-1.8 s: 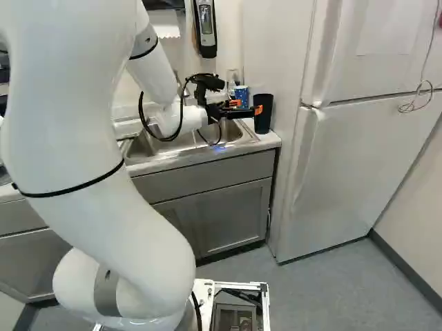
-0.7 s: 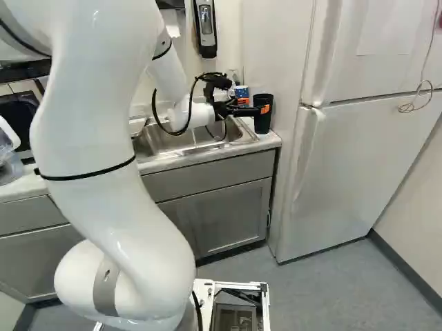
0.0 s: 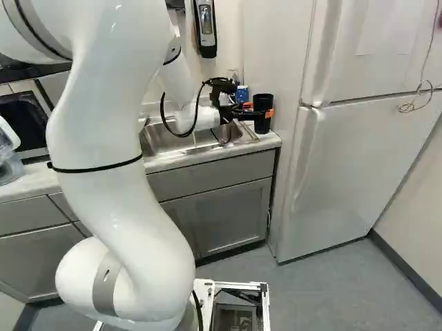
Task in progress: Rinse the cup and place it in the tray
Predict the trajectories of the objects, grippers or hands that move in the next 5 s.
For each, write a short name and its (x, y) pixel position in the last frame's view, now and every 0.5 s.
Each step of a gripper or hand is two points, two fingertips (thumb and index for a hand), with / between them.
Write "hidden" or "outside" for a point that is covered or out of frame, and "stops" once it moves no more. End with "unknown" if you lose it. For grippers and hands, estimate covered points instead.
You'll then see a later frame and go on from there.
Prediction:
dark plastic cup: (262, 113) (263, 113) (263, 113) (261, 108) (257, 101) (251, 94) (244, 85) (237, 84) (232, 87) (227, 90) (224, 92)
robot gripper: (273, 112)/(254, 105) (274, 112)/(257, 105) (275, 111)/(259, 105) (273, 106)/(258, 101) (269, 100)/(254, 96) (263, 93)/(248, 90) (256, 83)/(239, 81) (248, 81)/(231, 81) (242, 84)/(225, 83) (237, 87)/(220, 86) (234, 89)/(216, 87)

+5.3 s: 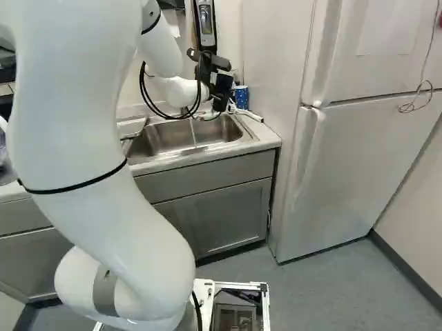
dark plastic cup: (222, 92) (221, 92) (219, 92) (219, 94) (220, 96) (221, 98) (220, 100) (218, 101) (215, 102) (213, 107) (211, 112)
robot gripper: (232, 90)/(215, 87) (231, 90)/(213, 88) (230, 90)/(211, 89) (230, 92)/(211, 91) (230, 93)/(212, 93) (230, 95)/(212, 94) (229, 97)/(211, 96) (228, 98)/(209, 97) (225, 100)/(206, 99) (223, 104)/(204, 105) (220, 110)/(202, 110)

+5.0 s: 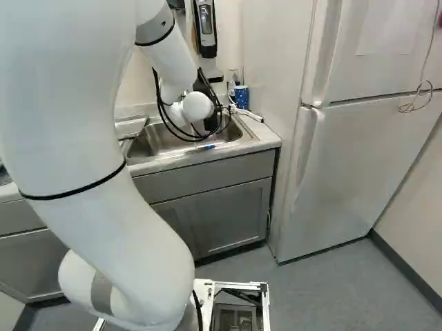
dark plastic cup: (211, 112) (205, 114) (199, 114) (196, 113) (191, 113) stops
robot gripper: (220, 110)/(202, 110) (215, 112)/(196, 112) (209, 111)/(190, 112) (206, 110)/(187, 111) (201, 110)/(182, 111) stops
hand on the left: outside outside outside outside outside outside outside outside (441, 114)/(417, 139) (441, 113)/(416, 144) (441, 120)/(429, 149)

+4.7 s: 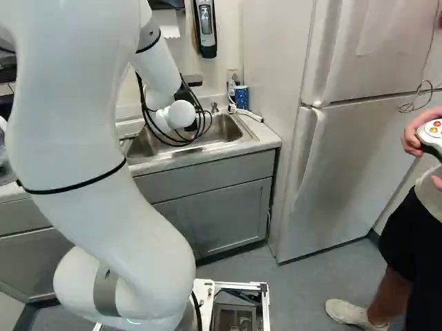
dark plastic cup: (191, 113) (191, 113) (191, 113) (191, 113) (191, 113) (191, 113) (190, 113) (189, 114) (189, 114) (183, 118) (174, 121)
white game controller: (436, 142) (441, 141) hidden hidden hidden (425, 141) (425, 141) (425, 142) (424, 143) (426, 142) (429, 139)
robot gripper: (200, 110)/(182, 111) (200, 110)/(182, 111) (200, 110)/(182, 111) (200, 110)/(182, 111) (200, 110)/(182, 111) (200, 110)/(182, 111) (200, 111)/(181, 111) (199, 111)/(180, 112) (198, 112)/(180, 112) (192, 115)/(174, 116) (184, 117)/(166, 119)
hand on the left: (441, 114)/(418, 147) (441, 123)/(436, 150) (441, 126)/(439, 149) (441, 125)/(440, 148) (441, 120)/(425, 143) (439, 114)/(402, 137) (439, 114)/(397, 136) (439, 116)/(396, 137) (439, 117)/(395, 137) (440, 113)/(399, 136) (441, 108)/(402, 135)
hand on the right: (441, 177)/(432, 177) outside outside outside outside (441, 165)/(405, 166) (441, 166)/(405, 167) (441, 166)/(404, 167) (441, 167)/(403, 167) (441, 168)/(401, 168) (441, 168)/(405, 168)

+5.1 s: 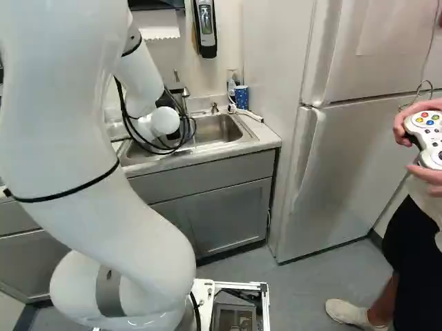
dark plastic cup: (173, 121) (162, 115) (156, 109) (154, 107) (153, 107) (152, 107) (151, 106) (151, 105) stops
white game controller: (429, 139) (428, 135) (430, 129) (436, 128) (440, 126) (441, 126) (441, 130) stops
robot gripper: (182, 117)/(164, 119) (171, 111)/(152, 113) (166, 105)/(147, 107) (165, 104)/(145, 105) (163, 105)/(144, 103) (162, 109)/(144, 100) (160, 110)/(145, 98) (157, 111)/(147, 95) (155, 112)/(149, 94) (153, 112)/(151, 93) (151, 112)/(153, 92)
hand on the left: (441, 108)/(403, 135) (441, 104)/(403, 131) (441, 97)/(407, 124) (441, 99)/(419, 125) (441, 102)/(429, 126) (441, 107)/(432, 130) (441, 114)/(436, 135) (441, 114)/(433, 135) (441, 111)/(428, 134) (441, 108)/(426, 132) (441, 105)/(423, 130)
hand on the right: (441, 167)/(407, 167) (441, 157)/(406, 159) (441, 152)/(408, 152) (441, 156)/(420, 155) (441, 159)/(430, 157) (441, 159)/(434, 158) outside (441, 165)/(434, 163) (441, 164)/(432, 163) (441, 163)/(430, 163) (441, 161)/(427, 160)

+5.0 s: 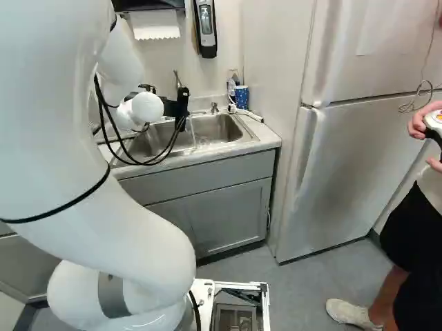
robot gripper: (151, 112)/(153, 92) (151, 112)/(153, 92) (151, 112)/(153, 92) (153, 112)/(151, 93) (155, 112)/(149, 94) (157, 112)/(148, 94) (158, 111)/(147, 95) (160, 110)/(145, 97) (162, 108)/(144, 100) (163, 106)/(144, 102) (164, 105)/(144, 104)
hand on the left: (441, 105)/(423, 130) (441, 104)/(423, 127) (441, 103)/(422, 125) (441, 102)/(421, 123) (441, 100)/(420, 122) (441, 99)/(419, 120) (441, 98)/(419, 119) (441, 97)/(421, 117) stops
hand on the right: (441, 161)/(427, 160) (441, 158)/(427, 157) (441, 156)/(426, 154) (441, 154)/(424, 153) (441, 154)/(422, 152) (441, 154)/(420, 152) stops

